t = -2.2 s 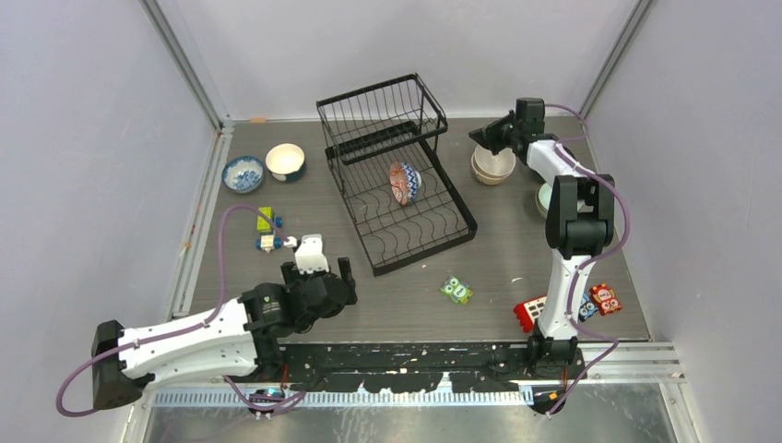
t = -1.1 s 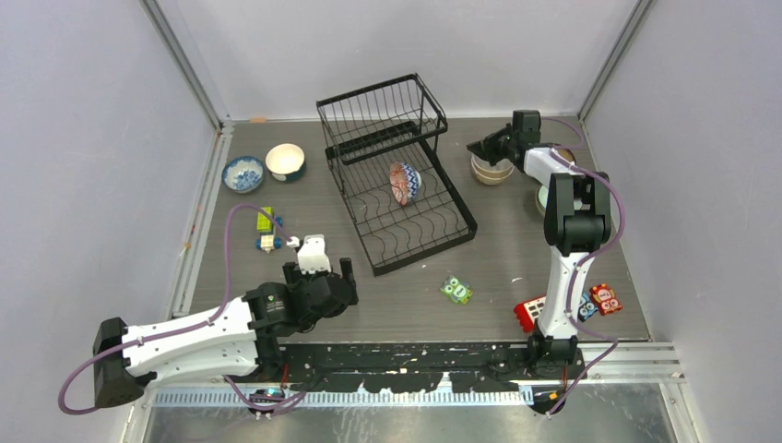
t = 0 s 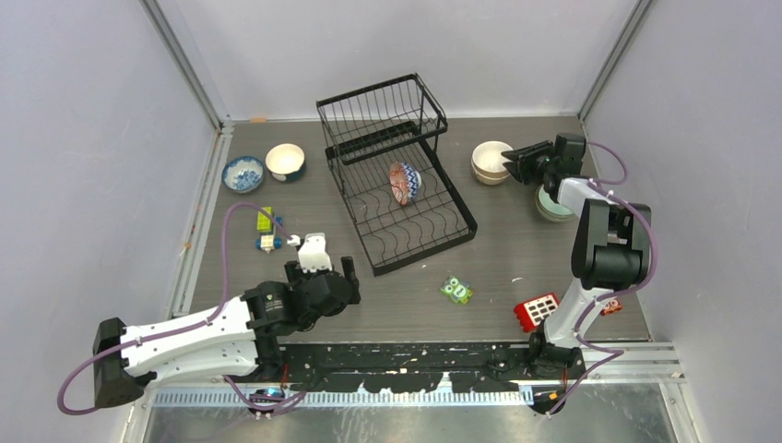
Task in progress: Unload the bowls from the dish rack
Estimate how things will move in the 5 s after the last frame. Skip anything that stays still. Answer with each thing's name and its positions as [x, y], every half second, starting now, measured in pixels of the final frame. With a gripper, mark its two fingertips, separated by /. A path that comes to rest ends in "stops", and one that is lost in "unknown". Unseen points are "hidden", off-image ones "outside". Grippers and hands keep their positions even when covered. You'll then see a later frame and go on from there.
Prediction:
robot's left gripper: [319, 283]/[356, 280] [319, 283]/[356, 280] [320, 283]/[357, 279] [321, 282]/[358, 279] [322, 267]/[360, 269] [350, 241]/[388, 244] [349, 213]/[380, 206] [368, 201]/[394, 195] [381, 188]/[404, 184] [382, 205]/[405, 203] [374, 212]/[398, 212]
robot's right gripper: [503, 154]/[505, 163] [502, 156]/[504, 164] [501, 159]/[503, 167] [491, 143]/[494, 152] [460, 185]/[470, 189] [470, 227]/[482, 231] [471, 234]/[483, 238] [468, 233]/[482, 238] [467, 223]/[490, 234] [461, 220]/[484, 230] [457, 217]/[478, 226]

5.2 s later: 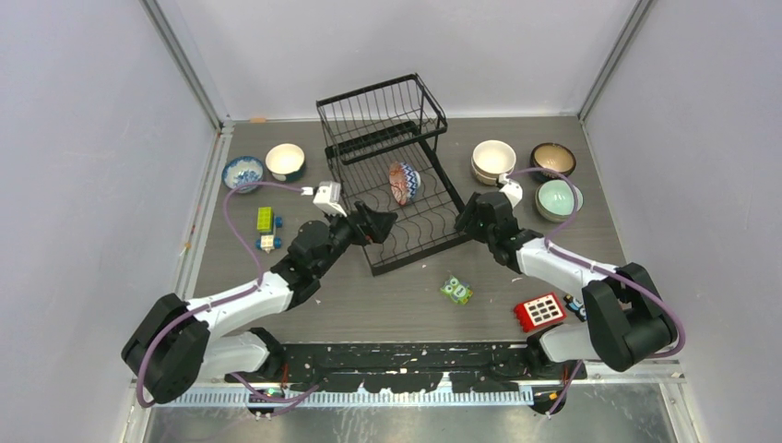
robot's left gripper: [370, 212]/[394, 213] [369, 211]/[396, 212] [373, 206]/[401, 206] [374, 193]/[394, 193] [386, 191]/[400, 192] [390, 188]/[402, 188] [393, 185]/[401, 185] [396, 184]/[400, 184] stops
robot's right gripper: [457, 218]/[476, 226] [448, 226]/[460, 231] [440, 230]/[458, 238] [451, 229]/[470, 236] [454, 244]/[473, 249] stops

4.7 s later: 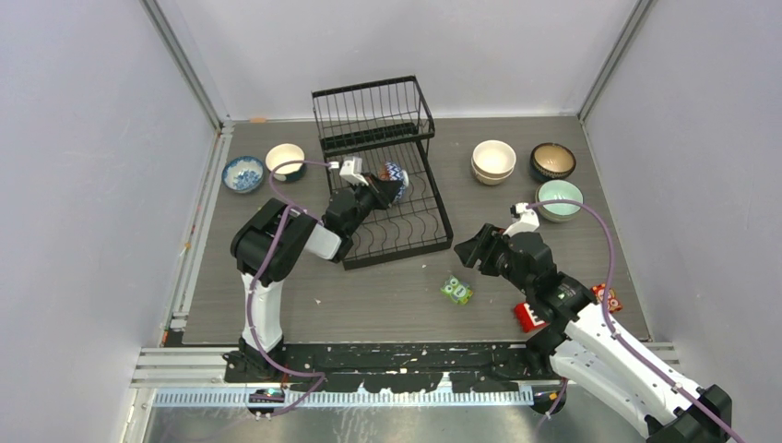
red and blue patterned bowl: [393, 182] [393, 184] [395, 185] [397, 185] [400, 189] [402, 224] [394, 257] [369, 260] [380, 284] [377, 294] [374, 297]
robot's left gripper: [399, 180]/[401, 180] [399, 182]/[401, 182] [400, 183]/[401, 183] [401, 184]/[402, 184] [403, 187]/[404, 187] [403, 223]/[403, 224] [399, 282]/[400, 284] [378, 288]/[378, 291] [381, 312]/[381, 314] [377, 325]/[376, 328] [374, 325]/[373, 328]
robot's right gripper: [456, 247]/[475, 251] [456, 248]/[475, 252] [455, 248]/[474, 252] [455, 248]/[474, 253] [461, 242]/[480, 246] [471, 239]/[493, 242] [463, 227]/[484, 227] [429, 242]/[451, 238] [406, 258]/[429, 242] [391, 270]/[412, 252] [389, 285]/[406, 269]

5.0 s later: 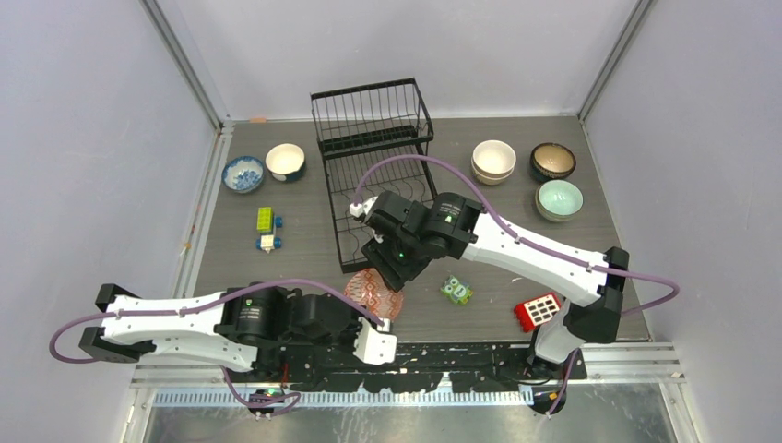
red and blue patterned bowl: [374, 297] [374, 297] [375, 297] [379, 290] [394, 284] [402, 274] [404, 272] [404, 269] [405, 266] stops
robot's left gripper: [373, 325]/[373, 328] [373, 326]/[373, 328] [373, 326]/[373, 329] [372, 295]/[374, 342] [363, 266]/[383, 312] [361, 260]/[401, 274] [345, 255]/[389, 257] [340, 257]/[382, 254] [356, 262]/[396, 256] [362, 270]/[392, 263] [372, 266]/[386, 262]
robot's right gripper: [389, 286]/[406, 270] [386, 288]/[399, 277] [387, 286]/[390, 283] [394, 279]/[395, 278] [412, 271]/[414, 270] [422, 262]/[424, 261] [424, 261]/[426, 260] [423, 260]/[425, 260] stops

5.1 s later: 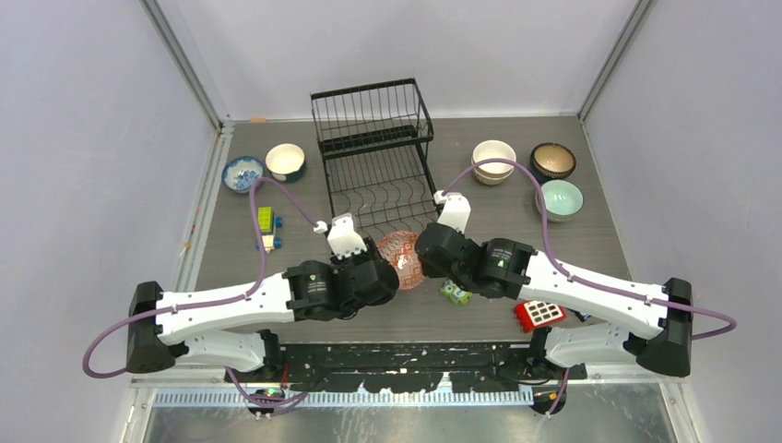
red and blue patterned bowl: [402, 261] [401, 259] [401, 268] [401, 276] [399, 278] [398, 280] [397, 283] [397, 281] [398, 279] [387, 271] [356, 244]
robot's left gripper: [373, 266]/[386, 262] [383, 263]/[385, 262] [379, 268]/[381, 267] [380, 275]/[382, 275] [379, 277]/[381, 277] [377, 278]/[379, 278] [364, 278]/[376, 276] [367, 281]/[378, 279] [373, 283]/[381, 282] [373, 282]/[374, 282] [332, 252]/[333, 251]
robot's right gripper: [423, 255]/[426, 255] [424, 255]/[426, 255] [407, 252]/[436, 249] [411, 264]/[436, 256] [414, 272]/[429, 267] [417, 273]/[421, 272] [420, 274]/[421, 274] [421, 272]/[422, 272] [420, 272]/[421, 271] [412, 272]/[425, 268] [422, 247]/[456, 237]

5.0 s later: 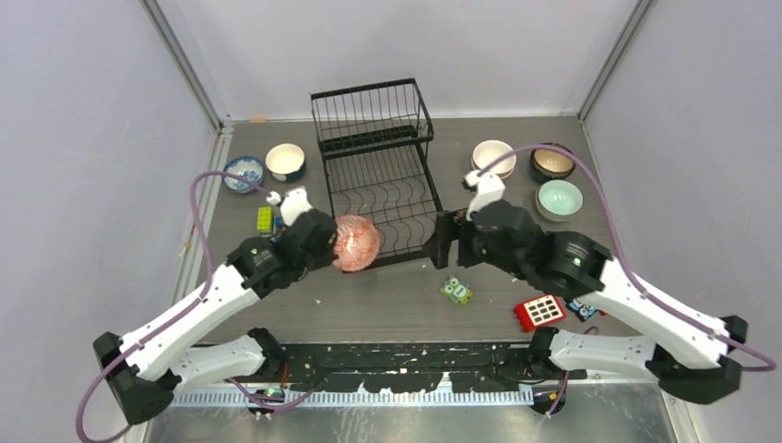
red and blue patterned bowl: [354, 242] [288, 215] [241, 217] [230, 222] [231, 218] stops
robot's left gripper: [329, 249]/[330, 249] [270, 229]/[271, 228] [226, 244]/[226, 243] [222, 243]/[222, 242] [225, 242]/[225, 241] [227, 239]/[228, 238] [228, 240]/[228, 238] [227, 240]/[228, 235] [224, 244]/[227, 227] [226, 248]/[229, 228] [232, 247]/[236, 229]
robot's right gripper: [425, 246]/[459, 237] [431, 260]/[462, 252] [434, 267]/[463, 259] [439, 271]/[467, 263] stops

